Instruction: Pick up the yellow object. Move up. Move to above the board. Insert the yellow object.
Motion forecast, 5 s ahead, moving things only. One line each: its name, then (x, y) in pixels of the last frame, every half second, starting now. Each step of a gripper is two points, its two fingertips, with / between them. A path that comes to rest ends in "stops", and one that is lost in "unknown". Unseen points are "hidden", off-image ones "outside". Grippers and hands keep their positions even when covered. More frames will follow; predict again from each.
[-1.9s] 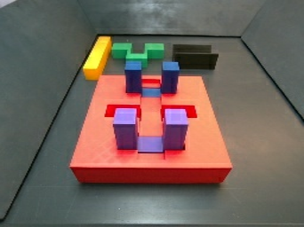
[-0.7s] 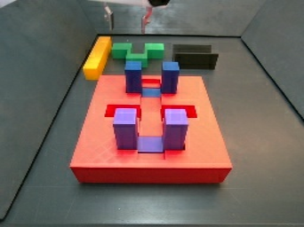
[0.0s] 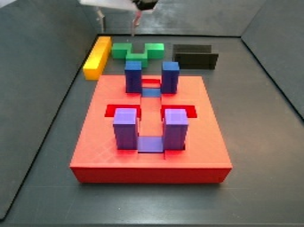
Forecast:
gripper: (132, 34)/(105, 31) (121, 41)/(94, 38) (111, 48)/(84, 45) (117, 46)/(89, 45) (114, 48)/(86, 46) (117, 53)/(90, 51) (116, 55)/(90, 53) (115, 56)/(88, 54) (108, 56)/(92, 55) (106, 55)/(94, 55) (109, 55)/(96, 54)

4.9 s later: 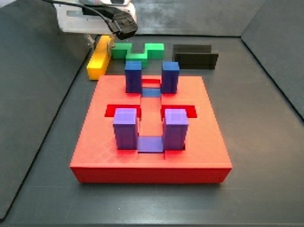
long yellow block: (100, 57) (100, 56) (98, 44) hidden hidden hidden hidden (177, 0) (174, 18) (170, 48) (166, 78)
gripper: (108, 55)/(96, 55) (108, 55)/(95, 54) (106, 42)/(93, 41) outside outside outside outside outside (190, 6)/(161, 6) (184, 46)/(158, 45) (178, 69)/(154, 68)

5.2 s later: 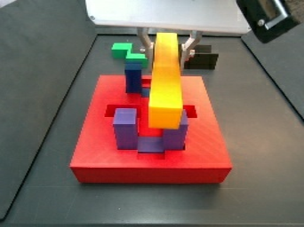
long yellow block: (166, 79) (161, 82) (152, 87) (152, 85) (152, 88) (150, 93) (156, 102) (154, 107) (151, 114) (151, 112) (151, 116)
gripper: (177, 72)/(154, 70) (173, 76)/(150, 74) (166, 79)/(143, 78) (164, 77)/(141, 75) (163, 79)/(140, 79) (160, 84)/(138, 83) (166, 92)/(144, 91) (165, 97)/(144, 96) (163, 104)/(143, 102) stops

